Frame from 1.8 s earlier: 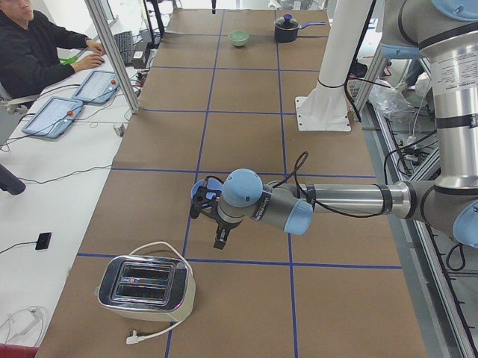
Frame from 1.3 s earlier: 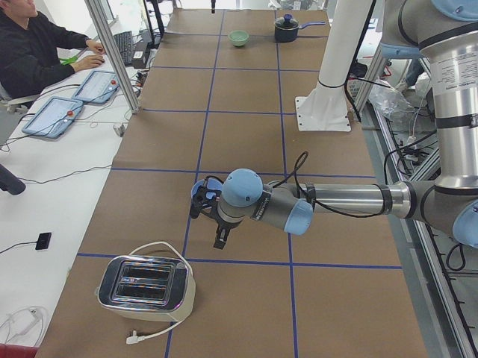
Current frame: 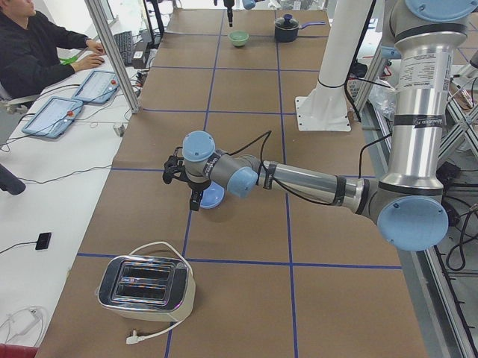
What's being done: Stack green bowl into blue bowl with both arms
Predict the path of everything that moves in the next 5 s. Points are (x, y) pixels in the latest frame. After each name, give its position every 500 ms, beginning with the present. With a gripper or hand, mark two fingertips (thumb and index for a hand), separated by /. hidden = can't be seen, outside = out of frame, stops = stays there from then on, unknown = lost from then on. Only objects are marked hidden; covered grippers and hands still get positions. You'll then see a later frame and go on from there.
robot's left gripper: (196, 207)/(202, 184) (195, 208)/(201, 187) (195, 212)/(200, 191) (194, 210)/(199, 190) (192, 213)/(198, 194) (195, 217)/(201, 198) (197, 216)/(202, 199) (198, 215)/(202, 201) (199, 211)/(200, 206) (199, 206)/(200, 205) (200, 189)/(200, 188)
robot's right gripper: (230, 27)/(229, 21) (230, 31)/(230, 24) (231, 32)/(231, 26) (232, 34)/(232, 27) (234, 34)/(234, 28) (235, 34)/(235, 28) (235, 34)/(234, 29) (235, 35)/(235, 31) (235, 35)/(235, 33) (234, 34)/(234, 34) (230, 35)/(230, 35)

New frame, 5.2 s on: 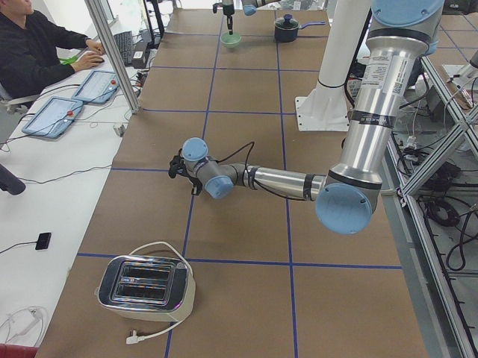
green bowl: (230, 40) (221, 34) (214, 34) (208, 36) (207, 38) (207, 40) (206, 42) (211, 56) (216, 71) (222, 82) (228, 90)
blue bowl: hidden (199, 134) (208, 125) (223, 108) (226, 107) (229, 107) stops
hand on the left: (96, 53)/(104, 57) (95, 55)/(104, 59) (95, 56)/(104, 60) (95, 56)/(104, 60) (91, 54)/(99, 57) (88, 52)/(94, 54) (84, 50)/(90, 50) stops
hand on the right: (96, 51)/(102, 54) (85, 52)/(91, 54) (81, 52)/(87, 54) (81, 52)/(87, 54) (83, 52)/(89, 54) (85, 51)/(90, 54) stops
robot's left gripper: (198, 181)/(198, 179) (202, 145)/(202, 144) (220, 123)/(220, 122) (228, 115)/(228, 115) (231, 116)/(231, 115) (231, 116)/(231, 116) (232, 117)/(232, 112) (229, 119)/(231, 105) (211, 146)/(217, 129) (193, 178)/(202, 159) (192, 189)/(202, 169)
robot's right gripper: (228, 34)/(228, 34) (218, 28)/(218, 28) (211, 30)/(211, 29) (209, 36)/(209, 36) (208, 38)/(209, 38) (208, 38)/(208, 38) (208, 38)/(208, 38) (211, 47)/(212, 46) (219, 70)/(219, 70) (230, 86)/(230, 86) (235, 92)/(236, 92)

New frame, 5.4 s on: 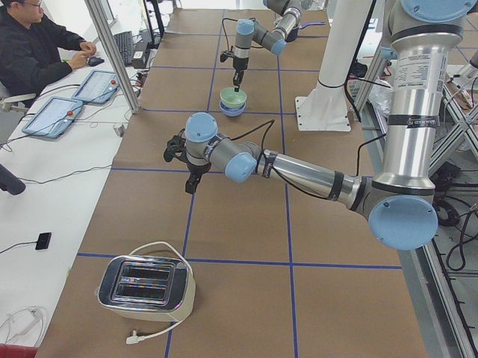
robot's left gripper: (193, 192)/(203, 172) (194, 194)/(204, 173) (194, 194)/(204, 173) (194, 194)/(204, 174) (194, 195)/(204, 174) (194, 195)/(204, 174) (190, 206)/(200, 183) (186, 225)/(197, 201) (185, 235)/(197, 210) (188, 240)/(199, 215) (190, 254)/(199, 227)
robot's right gripper: (233, 92)/(234, 92) (233, 93)/(233, 92) (232, 95)/(232, 94) (231, 96)/(231, 95) (231, 96)/(232, 95) (226, 91)/(230, 85) (209, 59)/(212, 54) (204, 27)/(205, 21) (209, 14)/(210, 8) stops

